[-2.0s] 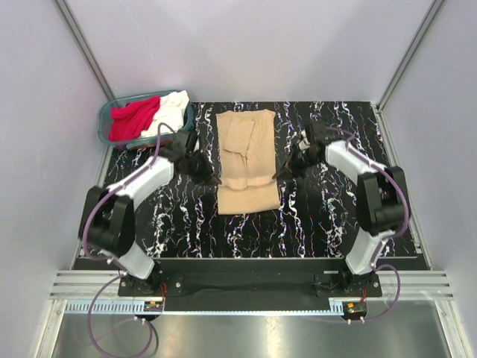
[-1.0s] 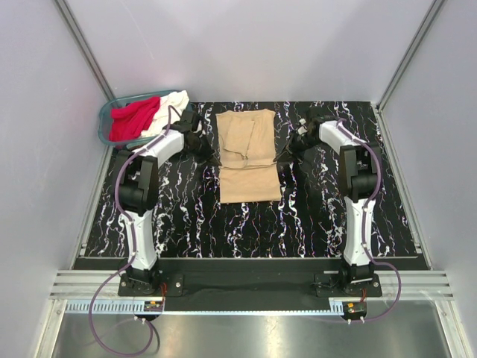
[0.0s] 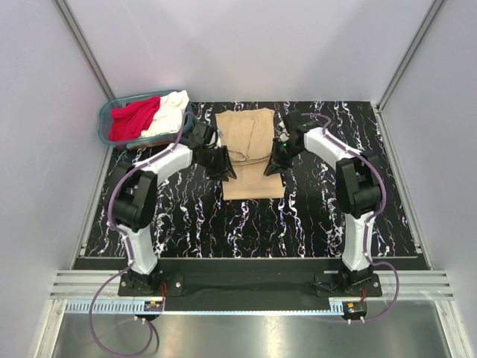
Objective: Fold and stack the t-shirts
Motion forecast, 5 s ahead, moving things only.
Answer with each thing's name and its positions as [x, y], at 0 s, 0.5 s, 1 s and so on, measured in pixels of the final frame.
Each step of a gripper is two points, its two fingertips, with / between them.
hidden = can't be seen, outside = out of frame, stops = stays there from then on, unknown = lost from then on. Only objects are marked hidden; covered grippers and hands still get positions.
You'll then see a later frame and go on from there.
tan t-shirt: [250, 154] [249, 152] [249, 152] [248, 156] [249, 159] [251, 156] [253, 155] [254, 156] [255, 157] [257, 160] [258, 162]
robot's left gripper: [228, 179]/[235, 177] [231, 160]/[237, 157] [225, 152]/[231, 149] [235, 194]/[239, 192] [226, 184]/[231, 182] [225, 169]/[228, 166] [223, 159]/[227, 155] [229, 179]/[233, 176] [239, 184]/[244, 182] [227, 213]/[232, 210] [212, 222]/[218, 213]
robot's right gripper: [266, 174]/[267, 174] [261, 158]/[261, 158] [266, 149]/[270, 151] [275, 191]/[276, 192] [274, 172]/[275, 173] [270, 160]/[271, 162] [279, 155]/[281, 158] [277, 167]/[279, 171] [272, 168]/[276, 173] [274, 202]/[279, 207] [283, 209]/[290, 219]

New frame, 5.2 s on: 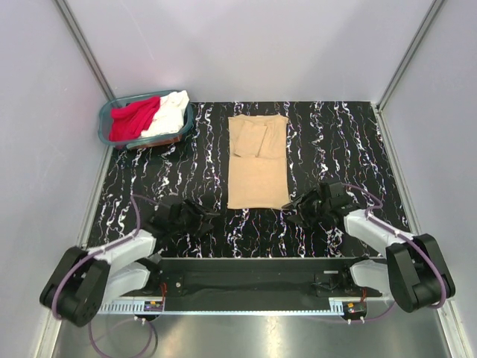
tan t-shirt: [258, 162] [258, 162] [258, 162] [258, 162] [257, 167] [257, 178] [257, 190] [255, 190] [258, 185] stops
robot's left gripper: [212, 225]/[217, 213] [222, 212]/[226, 200] [227, 210]/[231, 200] [230, 208]/[233, 202] [229, 214]/[229, 214] [232, 238]/[232, 238] [232, 243]/[232, 243] [223, 173]/[223, 173] [229, 154]/[229, 154] [233, 153]/[234, 151] [220, 146]/[229, 142]
robot's right gripper: [283, 207]/[288, 217] [284, 202]/[287, 210] [284, 202]/[286, 209] [285, 202]/[287, 208] [289, 214]/[289, 214] [297, 236]/[297, 236] [301, 244]/[301, 244] [291, 183]/[291, 183] [290, 163]/[290, 163] [291, 164]/[291, 166] [299, 149]/[307, 158]

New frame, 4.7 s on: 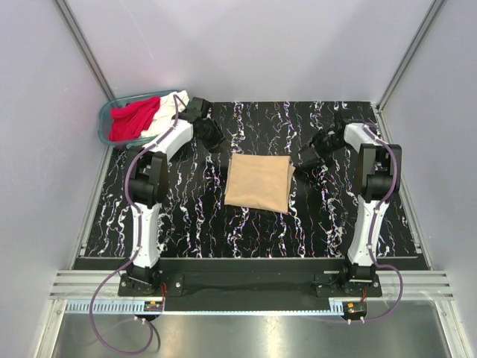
robot's left gripper: [224, 151]/[230, 146] [238, 152]/[245, 148] [237, 160]/[242, 156] [243, 177]/[250, 173] [233, 197]/[239, 195] [231, 202]/[236, 200] [229, 197]/[234, 195] [251, 209]/[255, 207] [243, 192]/[249, 190] [228, 196]/[234, 193] [226, 197]/[232, 194]
robot's right gripper: [297, 154]/[304, 165] [279, 144]/[285, 150] [285, 156]/[289, 164] [268, 152]/[273, 158] [272, 199]/[275, 203] [252, 200]/[255, 203] [272, 196]/[275, 199] [284, 205]/[287, 209] [285, 175]/[297, 186] [286, 175]/[298, 187] [284, 174]/[288, 177]

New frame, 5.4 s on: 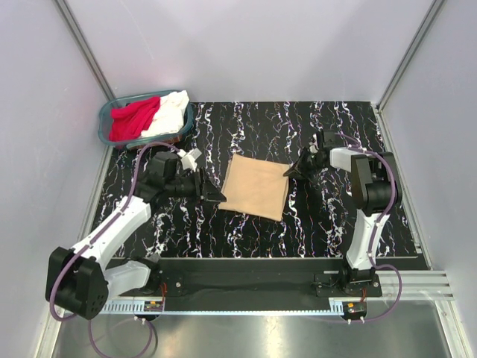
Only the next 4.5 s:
tan t-shirt: [255, 187] [286, 195] [336, 174] [352, 151] [351, 139] [351, 128] [353, 124] stops
robot's left gripper: [220, 202]/[226, 199] [216, 212]/[221, 211] [214, 213]/[220, 211] [212, 208]/[219, 206] [217, 206]/[223, 203] [224, 200]/[230, 196] [228, 198]/[234, 194] [229, 192]/[235, 189] [220, 196]/[226, 192] [210, 227]/[213, 218]
robot's right gripper: [286, 176]/[286, 176] [321, 193]/[321, 193] [357, 157]/[357, 157] [372, 127]/[372, 127] [363, 119]/[363, 119] [366, 115]/[366, 115] [371, 115]/[371, 115] [373, 106]/[382, 119] [363, 94]/[385, 106] [295, 182]/[309, 198]

